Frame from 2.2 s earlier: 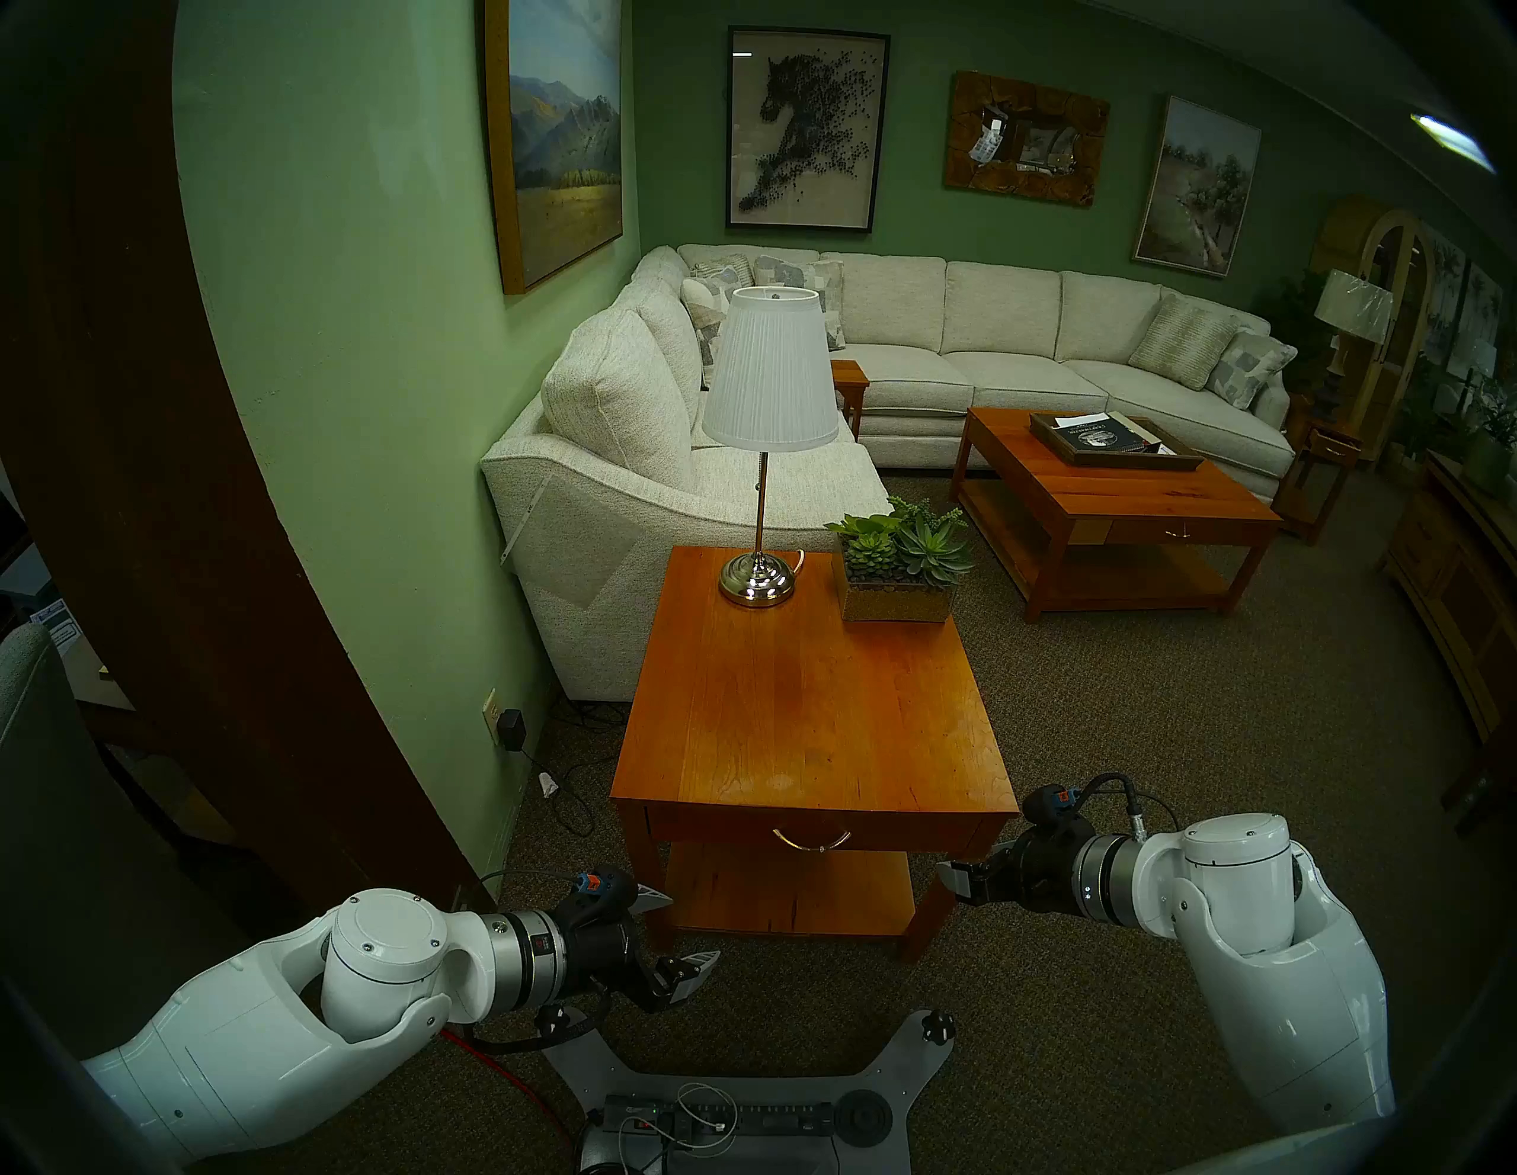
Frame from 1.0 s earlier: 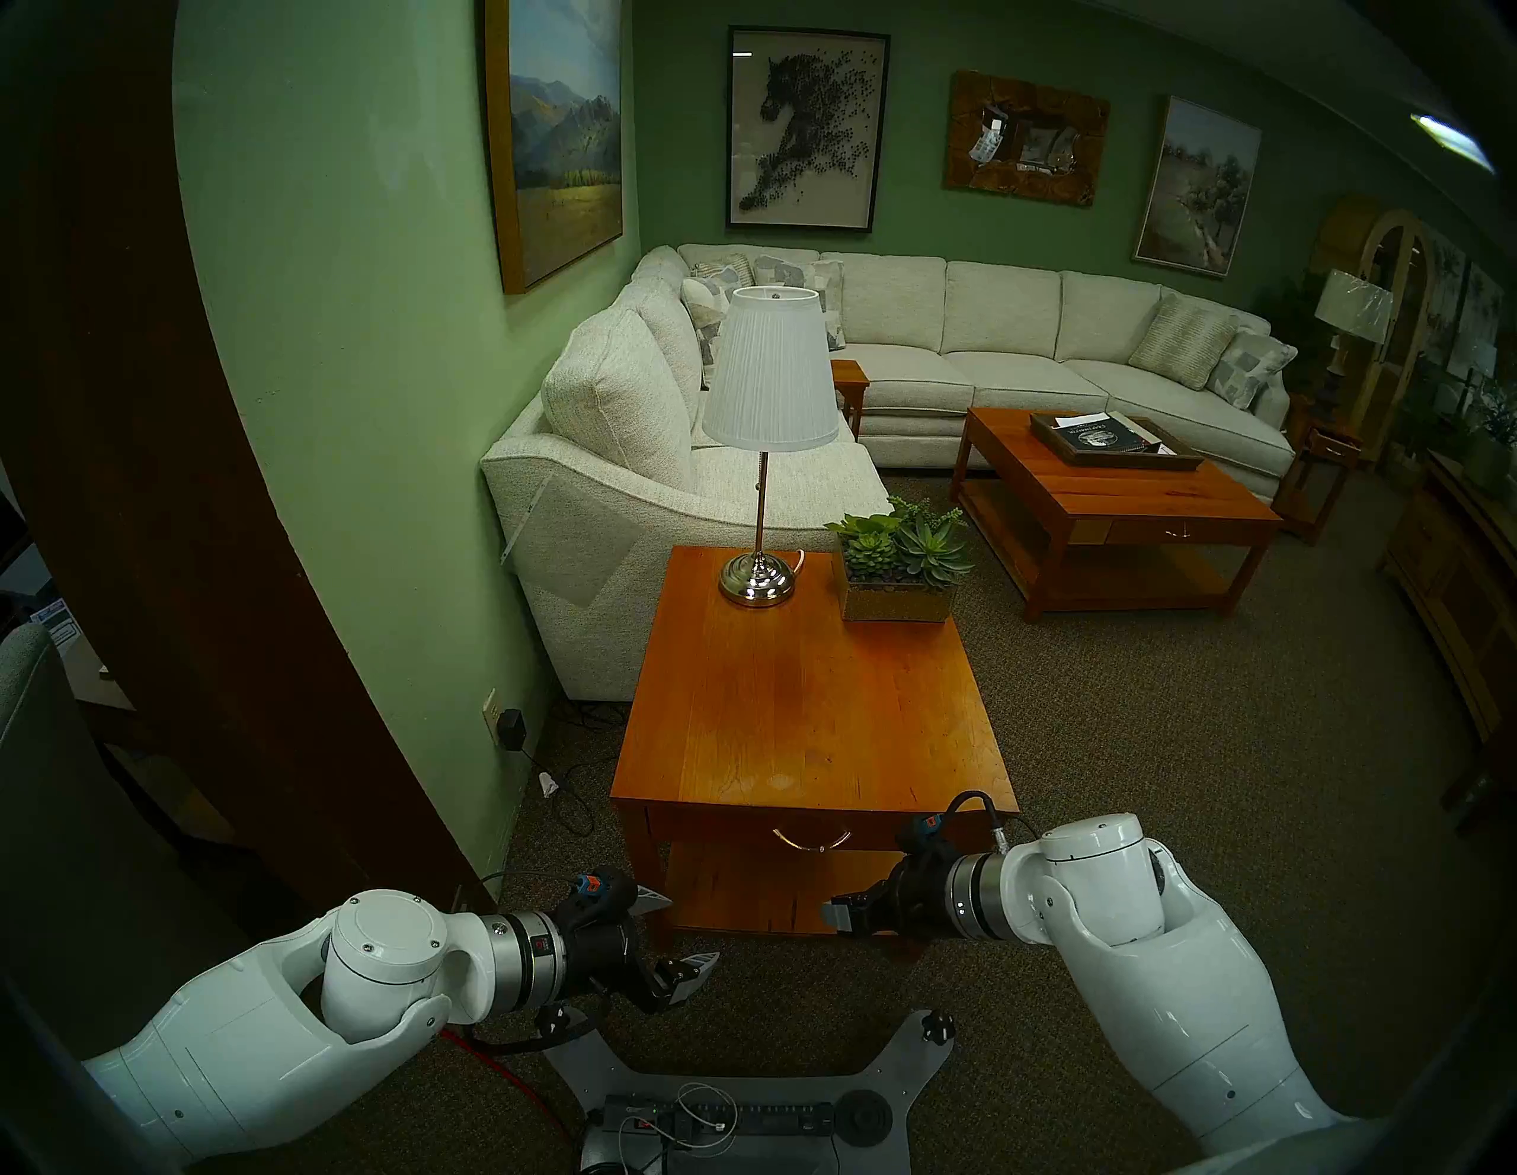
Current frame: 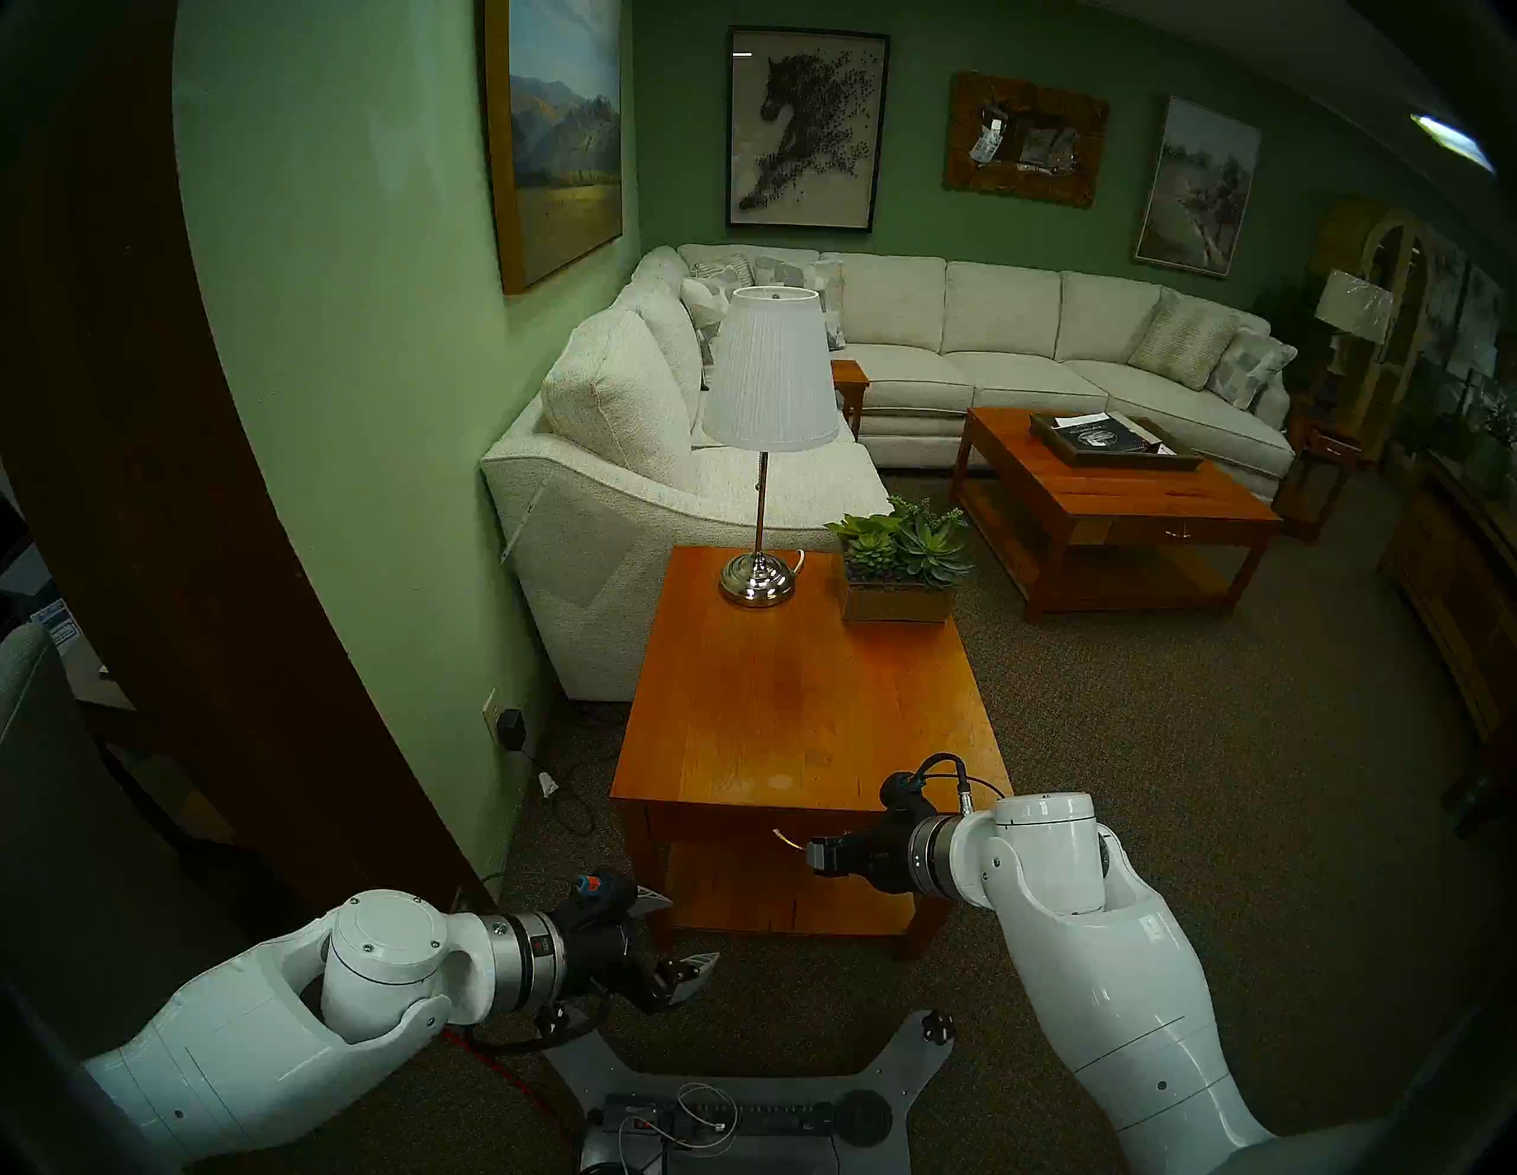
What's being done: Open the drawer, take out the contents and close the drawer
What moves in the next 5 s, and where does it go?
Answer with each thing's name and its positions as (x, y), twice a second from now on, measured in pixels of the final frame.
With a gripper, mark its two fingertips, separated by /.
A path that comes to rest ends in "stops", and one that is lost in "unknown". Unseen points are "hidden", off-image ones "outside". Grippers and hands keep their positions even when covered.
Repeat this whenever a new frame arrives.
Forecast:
robot's right gripper: (886, 898)/(829, 902) (876, 911)/(817, 913) (849, 942)/(789, 943) (819, 953)/(815, 954) (822, 918)/(821, 918) (834, 904)/(833, 904) (826, 880)/(824, 880) (842, 900)/(840, 900) (836, 926)/(835, 926) (823, 909)/(821, 909) (823, 895)/(822, 895)

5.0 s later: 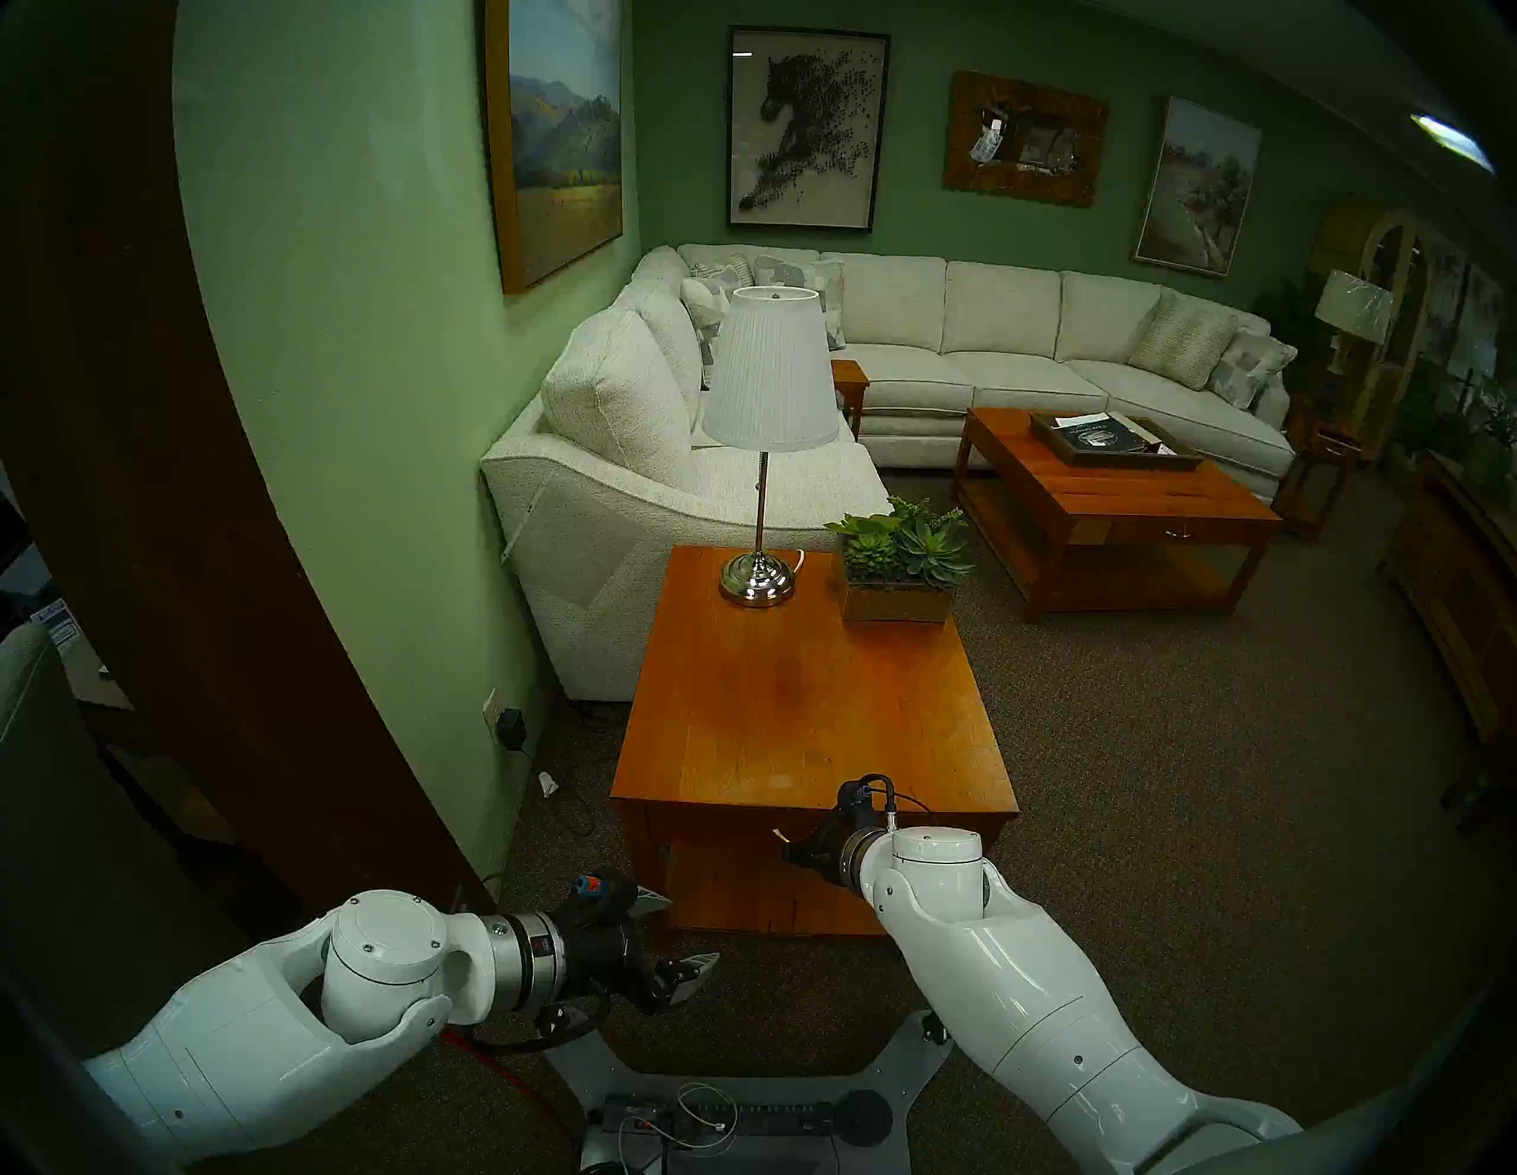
robot's right gripper: (823, 895)/(822, 895) (831, 904)/(829, 904) (829, 891)/(827, 891) (828, 892)/(826, 892) (830, 895)/(829, 895) (838, 930)/(837, 929) (838, 922)/(836, 922) (842, 915)/(823, 913) (840, 902)/(819, 898) (849, 908)/(812, 899) (849, 912)/(826, 905)

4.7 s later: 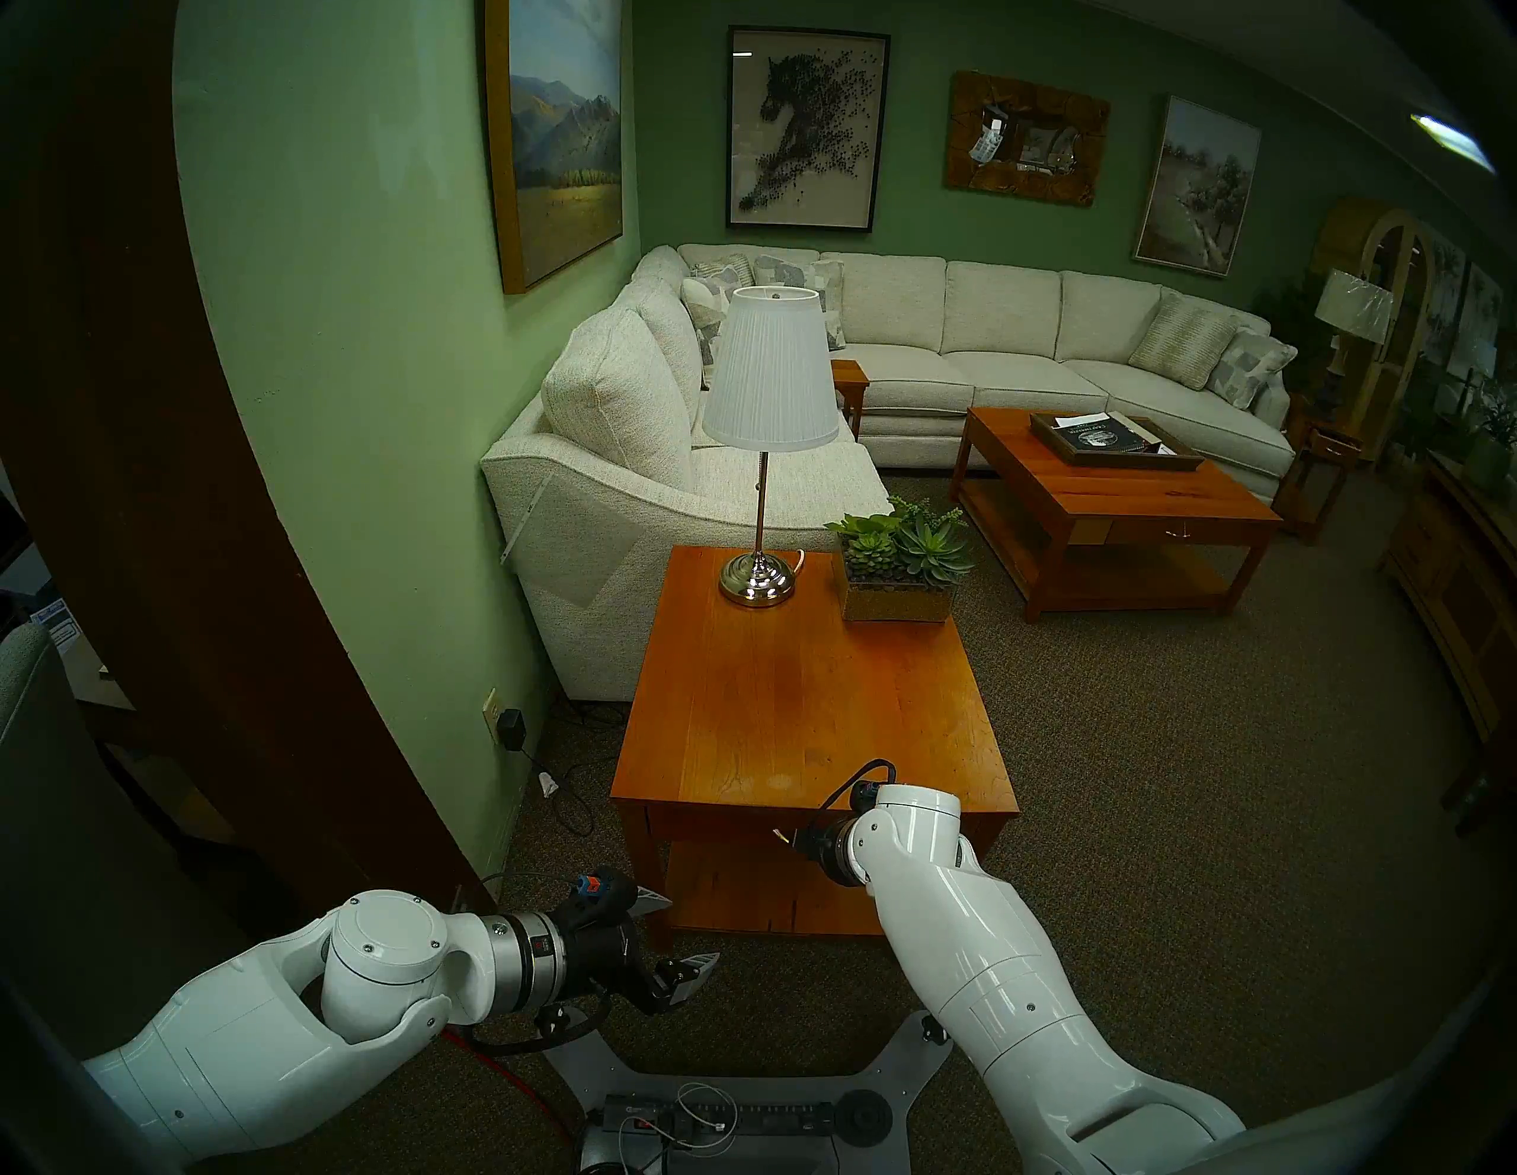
wooden drawer with metal handle: (811, 763) (811, 763) (811, 763) (811, 763) (811, 763) (811, 763) (811, 763) (811, 763) (811, 776) (812, 793) (813, 810)
robot's right gripper: (848, 907)/(820, 900) (848, 915)/(825, 908) (839, 905)/(817, 897) (836, 902)/(815, 893) (837, 904)/(816, 895) (837, 903)/(815, 895) (837, 904)/(813, 895) (834, 907)/(811, 899) (833, 916)/(810, 907) (832, 933)/(809, 925) (838, 966)/(813, 958)

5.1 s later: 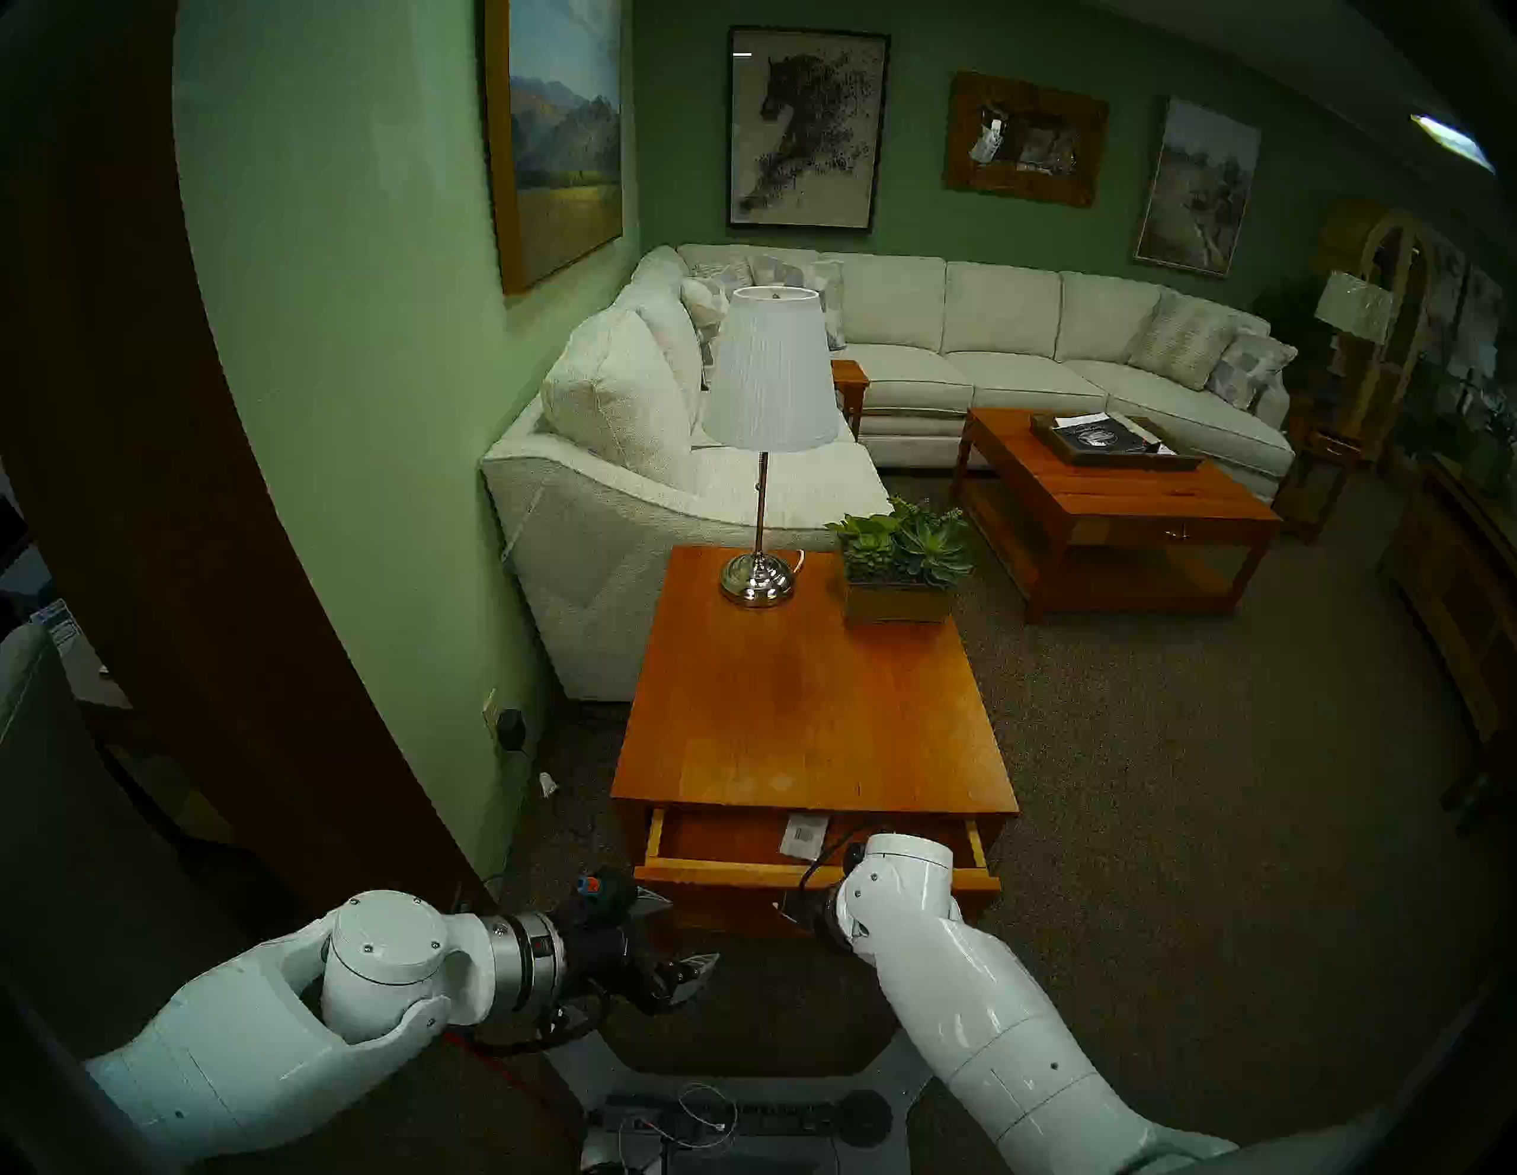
wooden drawer with metal handle: (813, 817) (815, 839) (815, 829) (815, 827) (815, 827) (815, 827) (815, 827) (817, 868) (818, 903) (819, 920) (820, 933)
small white plastic packet: (806, 822) (808, 844) (808, 836) (808, 834) (808, 834) (808, 834) (808, 834) (810, 879) (811, 918) (812, 936) (813, 950)
robot's right gripper: (839, 975)/(814, 967) (859, 1006)/(830, 1000) (858, 966)/(826, 962) (881, 913)/(846, 908) (909, 901)/(863, 896) (901, 910)/(854, 905) (895, 919)/(851, 917) (901, 936)/(857, 933) (894, 1021)/(849, 1021) (905, 1049)/(860, 1050) (914, 964)/(869, 965)

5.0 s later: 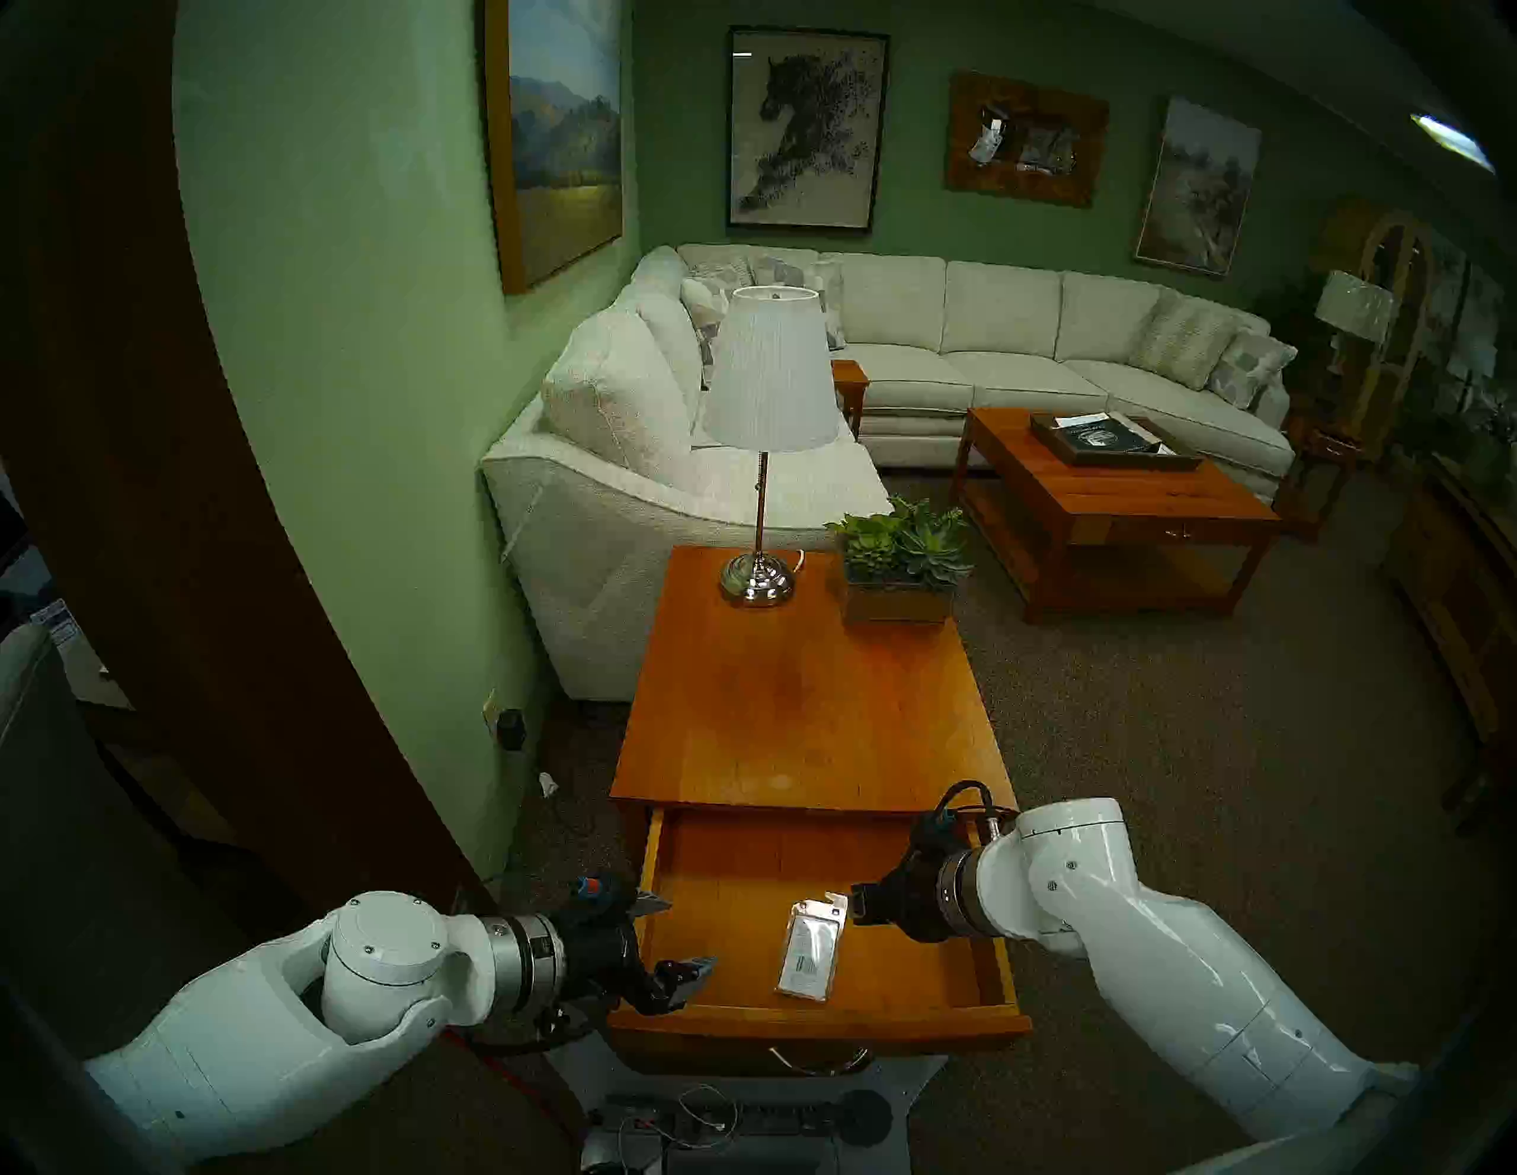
small white plastic packet: (813, 950) (813, 950) (813, 950) (813, 950) (811, 950) (805, 949) (808, 928) (832, 879) (857, 812) (866, 752) (855, 747)
robot's right gripper: (914, 964)/(869, 965) (895, 957)/(849, 957) (865, 968)/(820, 970) (862, 973)/(818, 977) (861, 976)/(818, 981) (857, 983)/(815, 987) (822, 966)/(821, 967) (852, 923)/(851, 923) (879, 837)/(877, 838) (905, 771)/(903, 770) (888, 769)/(887, 768)

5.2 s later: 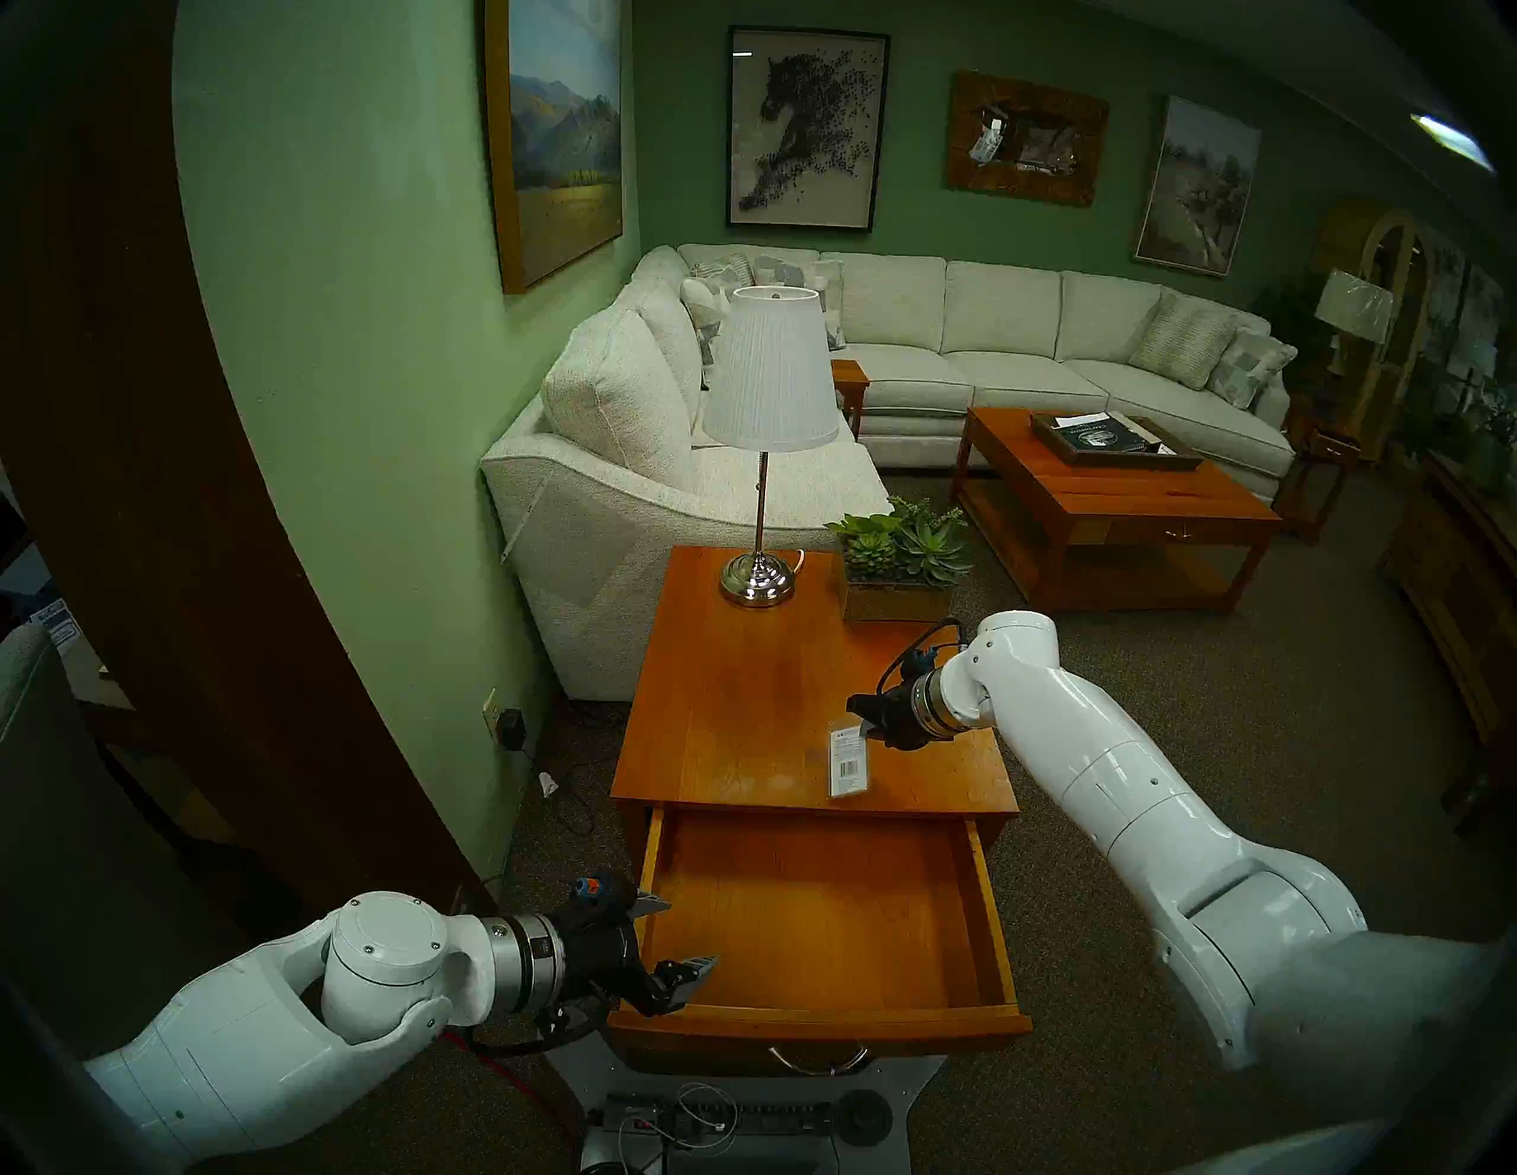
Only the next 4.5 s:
robot's right gripper: (880, 777)/(878, 777) (875, 775)/(860, 772) (871, 751)/(851, 751) (892, 779)/(873, 780) (899, 812)/(872, 816) (941, 836)/(891, 854) (954, 856)/(905, 885) (960, 865)/(909, 902) (999, 893)/(941, 926) (1007, 904)/(945, 936)

